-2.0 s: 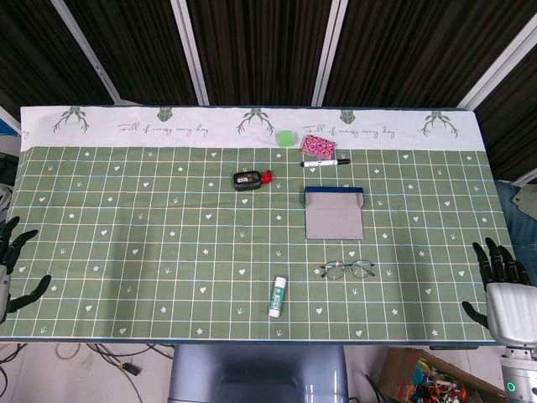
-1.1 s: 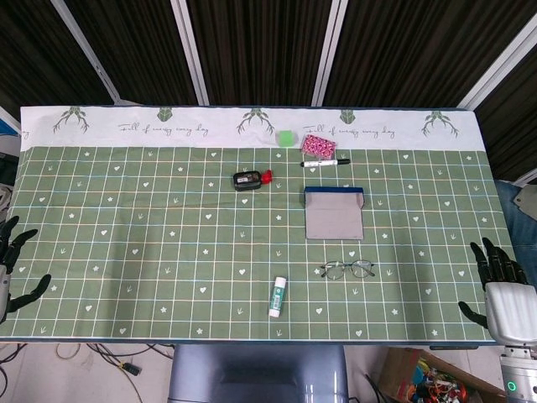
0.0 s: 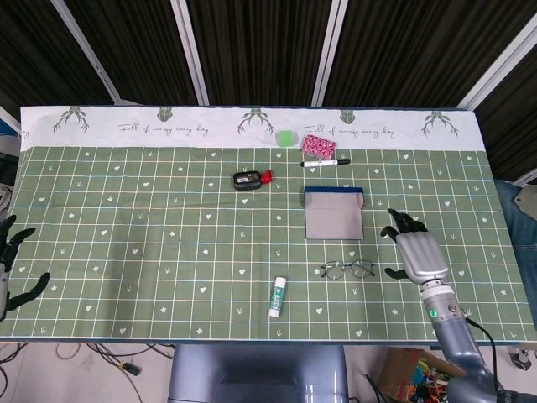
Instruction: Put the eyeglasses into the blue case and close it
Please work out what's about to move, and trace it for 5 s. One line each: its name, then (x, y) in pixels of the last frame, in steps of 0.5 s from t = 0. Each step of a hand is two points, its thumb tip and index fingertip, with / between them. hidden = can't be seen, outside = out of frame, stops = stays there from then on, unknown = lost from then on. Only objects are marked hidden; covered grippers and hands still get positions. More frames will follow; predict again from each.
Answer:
eyeglasses: (347, 269) (347, 269) (347, 269) (347, 269) (346, 269) (345, 268) (342, 263) (340, 245) (342, 219) (342, 210) (342, 206)
right robot hand: (386, 269)/(382, 234) (354, 268)/(351, 246) (352, 269)/(350, 253) (348, 270)/(348, 258) (346, 267)/(346, 260) (345, 266)/(345, 261) (343, 262)/(343, 258) (341, 245)/(341, 241) (342, 219)/(342, 215) (344, 210)/(344, 205) (343, 206)/(344, 202)

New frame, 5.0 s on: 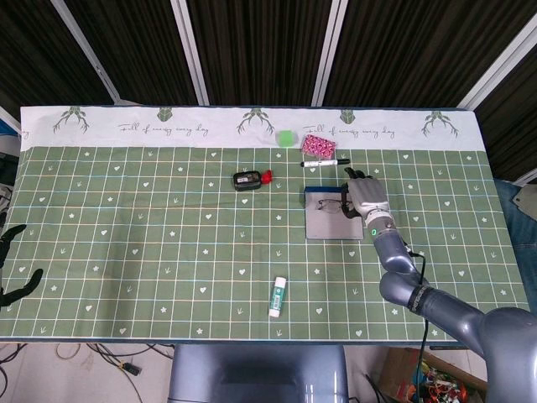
eyeglasses: (342, 206) (336, 205) stops
right robot hand: (343, 207)/(344, 202) (337, 206)/(337, 202) (332, 205)/(332, 200) (333, 205)/(333, 201) (333, 205)/(333, 199) (332, 209)/(329, 193) (337, 220)/(329, 191) (348, 232)/(338, 200) (352, 230)/(342, 204) (349, 228)/(338, 203) (347, 229)/(336, 205)

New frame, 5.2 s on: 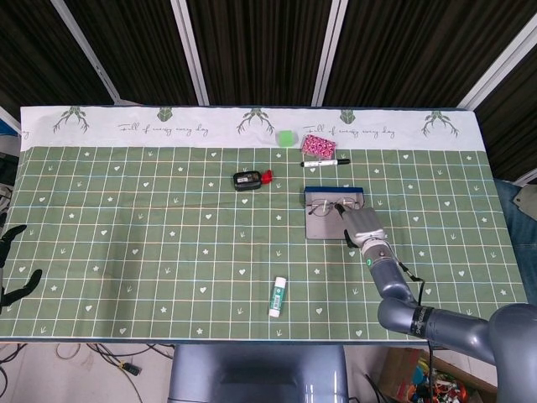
right robot hand: (346, 230)/(335, 206) (344, 230)/(333, 206) (345, 228)/(334, 203) (349, 225)/(338, 200) (349, 221)/(338, 197) (348, 218)/(337, 195) (348, 218)/(338, 194) (346, 232)/(336, 195) (343, 243)/(334, 200) stops

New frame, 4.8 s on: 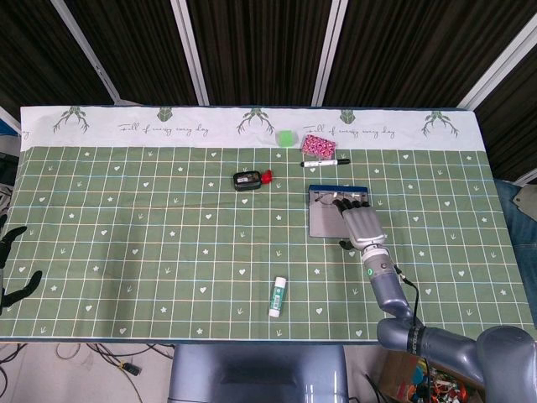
eyeglasses: (340, 198) (340, 198) (340, 197) (339, 195) (338, 189) (337, 181) stops
blue glasses case: (338, 212) (338, 212) (338, 210) (337, 207) (336, 200) (336, 186) stops
right robot hand: (340, 243)/(333, 201) (341, 240)/(334, 202) (342, 238)/(336, 203) (342, 234)/(336, 202) (341, 225)/(334, 196) (346, 207)/(341, 180) (344, 200)/(342, 175) (341, 202)/(337, 186) (339, 201)/(336, 191) (338, 201)/(336, 196) (336, 203)/(335, 198)

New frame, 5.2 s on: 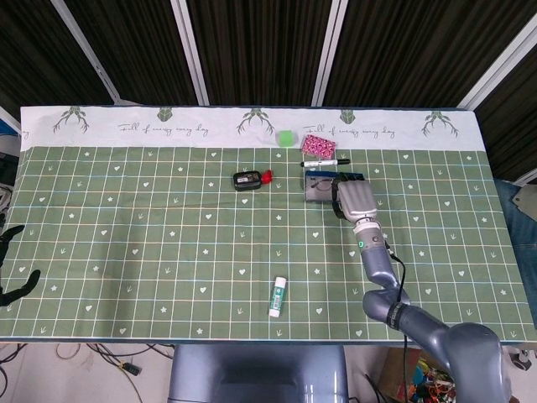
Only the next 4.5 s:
eyeglasses: (336, 184) (336, 203) (339, 222) (332, 219) hidden hidden hidden hidden hidden hidden
blue glasses case: (334, 187) (335, 204) (338, 222) (332, 218) (332, 217) (336, 213) (338, 212) stops
right robot hand: (335, 203)/(334, 199) (338, 219)/(337, 214) (345, 234)/(344, 228) (336, 224)/(333, 212) (338, 219)/(333, 204) (340, 214)/(336, 200) (340, 210)/(336, 194) (338, 206)/(330, 176) (352, 209)/(341, 171) (396, 238)/(398, 186)

